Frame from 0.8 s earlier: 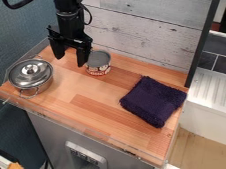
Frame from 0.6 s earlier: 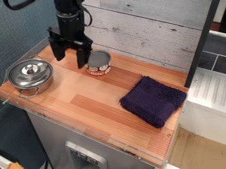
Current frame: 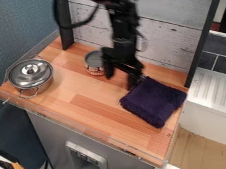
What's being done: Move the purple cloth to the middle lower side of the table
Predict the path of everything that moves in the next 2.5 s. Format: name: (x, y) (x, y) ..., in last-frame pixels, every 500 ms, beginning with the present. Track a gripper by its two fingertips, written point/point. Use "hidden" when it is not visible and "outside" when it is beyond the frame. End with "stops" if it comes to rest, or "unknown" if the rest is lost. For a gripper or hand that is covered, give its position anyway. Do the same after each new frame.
purple cloth: (153, 101) (151, 100) (139, 95) (114, 93) (95, 95) (81, 100)
black robot gripper: (109, 78)/(131, 89) (131, 94)/(151, 109) (121, 90)/(140, 104) (97, 91)/(115, 102) (77, 94)/(95, 105) (56, 98)/(77, 109)

